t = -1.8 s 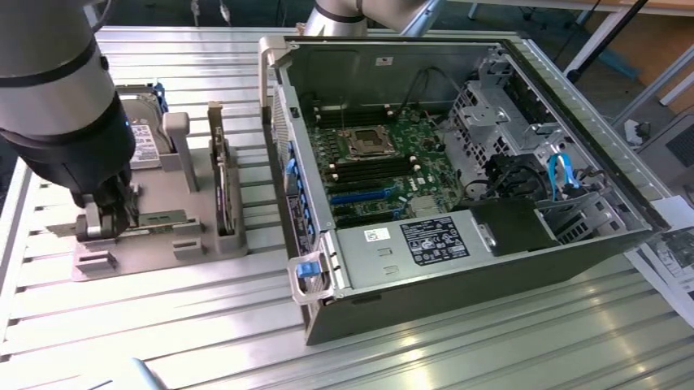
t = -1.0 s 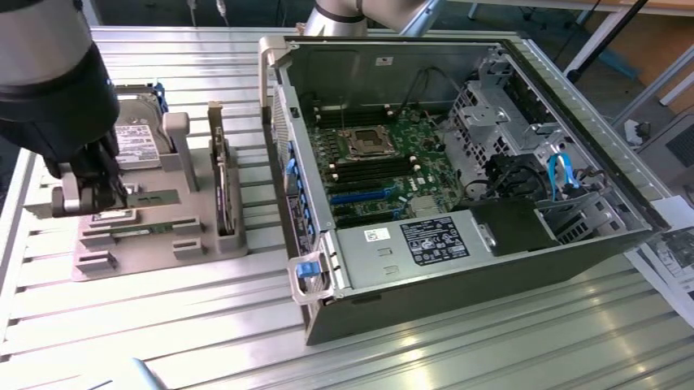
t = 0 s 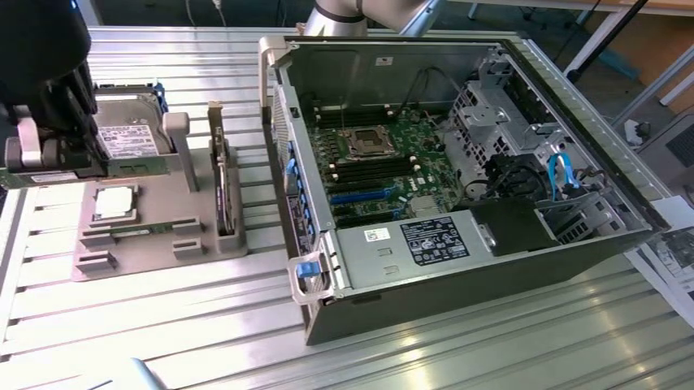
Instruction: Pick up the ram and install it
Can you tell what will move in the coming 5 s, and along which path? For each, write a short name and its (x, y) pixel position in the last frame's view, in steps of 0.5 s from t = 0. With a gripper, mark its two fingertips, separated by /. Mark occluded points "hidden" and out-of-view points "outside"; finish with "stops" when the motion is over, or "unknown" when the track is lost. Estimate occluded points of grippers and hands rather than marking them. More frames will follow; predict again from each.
green RAM stick: (78, 172) (65, 152) (57, 140) (57, 140) (95, 137) (135, 134) (175, 132) (210, 130) (246, 127) (277, 125) (303, 123)
gripper: (61, 168)/(60, 170) (49, 147)/(47, 149) (39, 131)/(37, 133) (41, 130)/(39, 133) (60, 132)/(58, 134) (97, 134)/(95, 136) (132, 136)/(130, 138) (162, 138)/(161, 140) (197, 140)/(196, 142) (225, 141)/(224, 144) (250, 143)/(249, 145)

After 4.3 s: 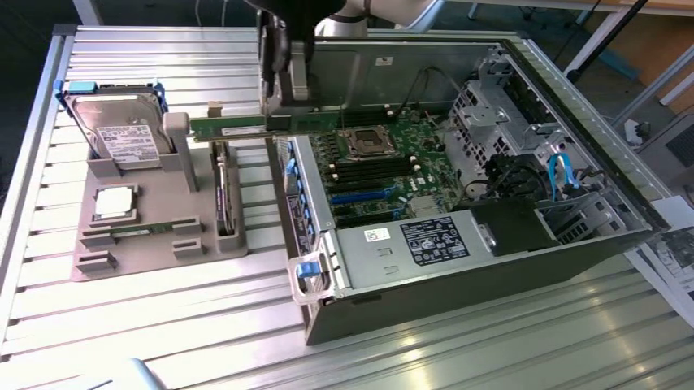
green RAM stick: (267, 126) (293, 124) (318, 122) (349, 121) (374, 119) (400, 117) (424, 115) (447, 114) (470, 113) (491, 112) (502, 112)
gripper: (213, 141)/(212, 143) (240, 142)/(240, 144) (264, 144)/(264, 146) (294, 145)/(294, 147) (324, 147)/(324, 149) (356, 149)/(356, 151) (386, 150)/(387, 152) (414, 152)/(415, 154) (443, 153)/(444, 156) (473, 155)/(474, 157) (488, 156)/(489, 158)

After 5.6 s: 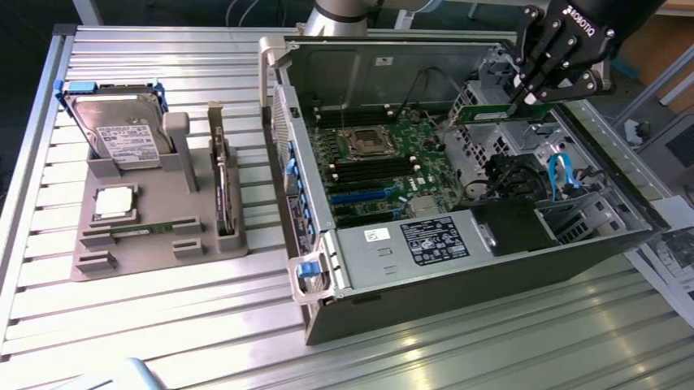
green RAM stick: (502, 112) (502, 112) (498, 110) (487, 106) (473, 104) (462, 103) (449, 101) (429, 102) (416, 105) (406, 110) (400, 116)
gripper: (488, 156)/(489, 158) (488, 156)/(489, 158) (485, 153)/(487, 155) (475, 150)/(476, 152) (460, 149)/(461, 151) (451, 147)/(452, 149) (439, 146)/(440, 148) (423, 147)/(424, 148) (410, 150)/(411, 152) (400, 155)/(400, 157) (395, 163)/(396, 165)

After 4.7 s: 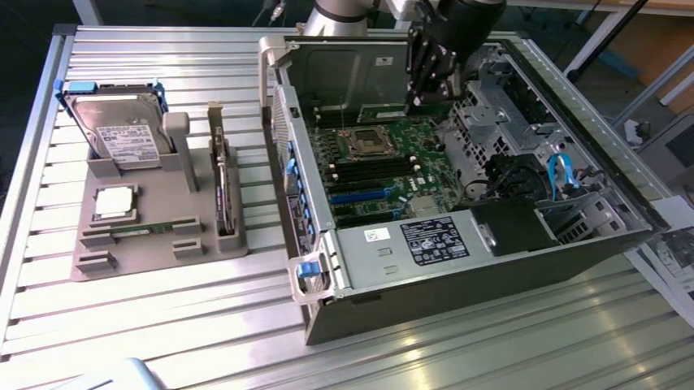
green RAM stick: (402, 112) (399, 120) (396, 126) (394, 131) (392, 136) (388, 141) (385, 149) (382, 157) (379, 161) stops
gripper: (397, 158)/(398, 160) (394, 167)/(394, 169) (392, 174)/(393, 176) (391, 179)/(392, 181) (390, 185)/(390, 187) (386, 191)/(387, 193) (383, 199)/(383, 200) (381, 209)/(381, 211) (377, 214)/(377, 215) stops

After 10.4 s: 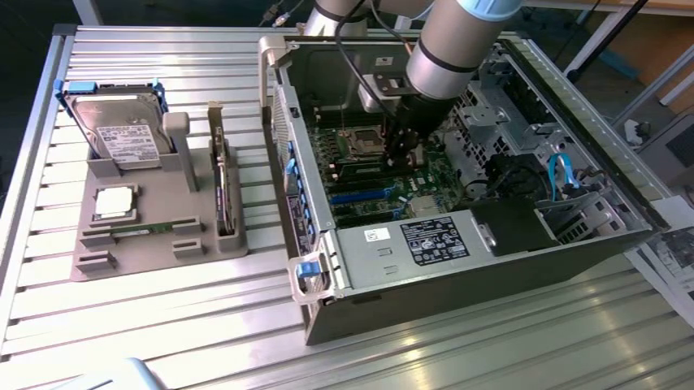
gripper: (378, 221)/(378, 223) (378, 222)/(378, 223) (378, 222)/(378, 224) (378, 222)/(378, 225) (378, 219)/(378, 224) (380, 211)/(380, 216) (381, 207)/(381, 207) (382, 207)/(382, 207) (388, 207)/(388, 207) (403, 208)/(403, 208) (416, 209)/(416, 209)

